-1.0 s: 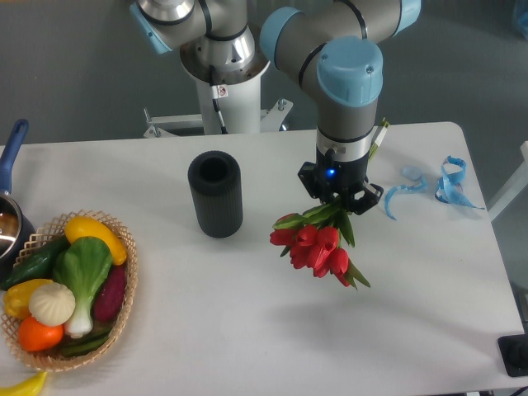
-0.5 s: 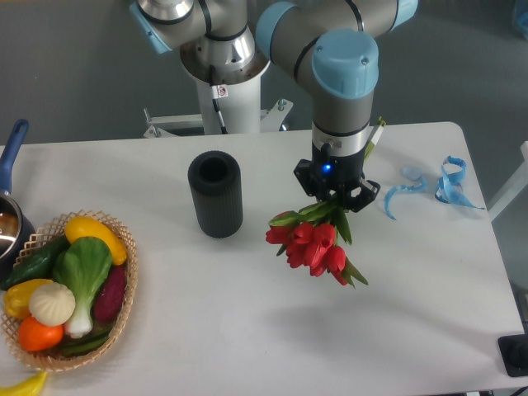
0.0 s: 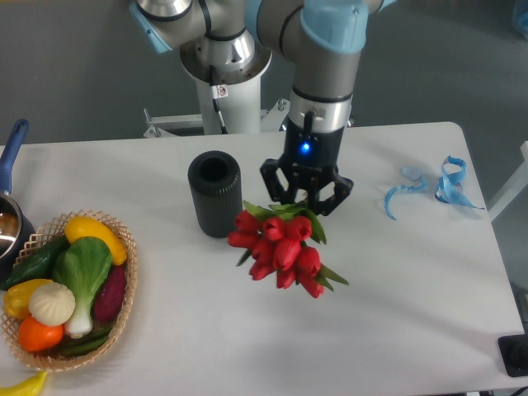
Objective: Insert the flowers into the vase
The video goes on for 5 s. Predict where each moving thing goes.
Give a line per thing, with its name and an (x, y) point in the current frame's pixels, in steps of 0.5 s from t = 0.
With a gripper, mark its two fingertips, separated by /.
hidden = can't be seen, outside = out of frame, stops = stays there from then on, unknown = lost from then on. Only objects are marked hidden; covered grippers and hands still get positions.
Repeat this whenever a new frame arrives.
red tulip bouquet: (287, 238) (236, 216) (218, 125) (201, 89) (188, 95) (187, 106) (197, 125) (208, 146) (218, 160) (227, 162) (218, 144)
dark ribbed cylindrical vase: (216, 195) (216, 195) (216, 195) (216, 195) (216, 195) (216, 195) (216, 194) (216, 194) (217, 193) (221, 191) (224, 186)
gripper: (304, 224)/(304, 224) (238, 224)/(238, 224) (210, 160)/(210, 160) (195, 129)/(194, 127) (185, 130)/(183, 129) (178, 140)/(175, 137) (209, 149)/(201, 143) (230, 170)/(196, 147) (242, 175)/(202, 149) (267, 176)/(226, 154) (310, 170)/(266, 154)

